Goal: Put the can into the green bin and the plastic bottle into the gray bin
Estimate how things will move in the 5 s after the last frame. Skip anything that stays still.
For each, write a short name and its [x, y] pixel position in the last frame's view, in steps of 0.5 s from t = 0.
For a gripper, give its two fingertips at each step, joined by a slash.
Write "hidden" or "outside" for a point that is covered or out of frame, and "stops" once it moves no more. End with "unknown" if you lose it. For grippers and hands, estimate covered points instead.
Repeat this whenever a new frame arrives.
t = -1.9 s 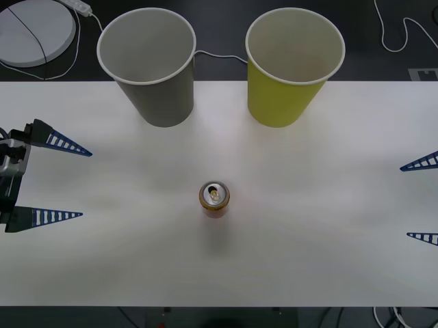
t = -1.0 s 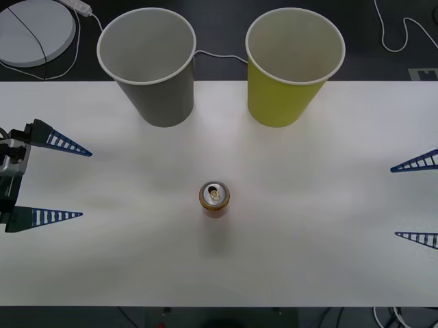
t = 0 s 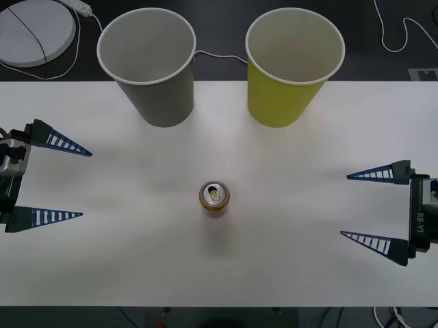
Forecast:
red and gold Coca-Cola can: [215, 200] [215, 200] [215, 200] [215, 200] [215, 200] [215, 200] [215, 198] [216, 196] [231, 194] [250, 191] [269, 189]
robot's right gripper: [346, 232]/[351, 179] [311, 231]/[319, 184] [270, 225]/[282, 182] [246, 230]/[257, 188] [227, 224]/[239, 184] [212, 220]/[224, 180] [204, 219]/[216, 179] [206, 207]/[212, 186] [208, 201]/[210, 192] [219, 199]/[221, 190] [255, 197]/[258, 188]

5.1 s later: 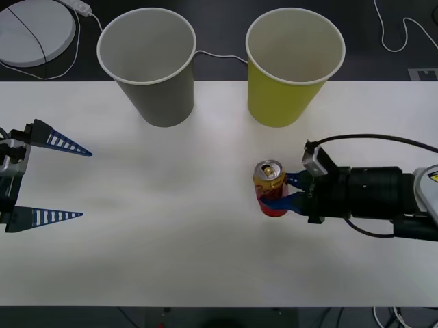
red and gold Coca-Cola can: [271, 189] [323, 172] [377, 141] [420, 84] [385, 29] [342, 9] [320, 13] [289, 71] [289, 72] stops
robot's right gripper: [261, 196]/[264, 188] [311, 180]/[314, 174] [366, 151]/[371, 147] [411, 93]/[417, 90] [375, 34]/[382, 30] [331, 18]/[339, 13] [314, 14]/[321, 8] [302, 25]/outside [320, 8]/outside [356, 37]/outside [386, 88]/[398, 37]

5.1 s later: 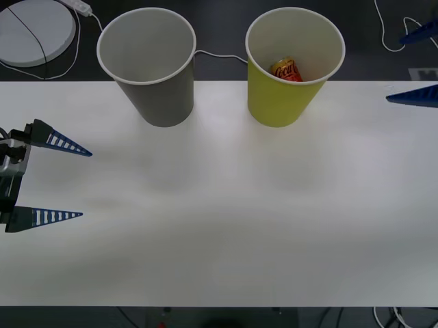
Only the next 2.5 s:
robot's right gripper: [390, 96]/[400, 44] [405, 165]/[404, 110] [414, 202]/[410, 145] [419, 225]/[413, 168] [416, 235]/[408, 178] [412, 236]/[405, 178]

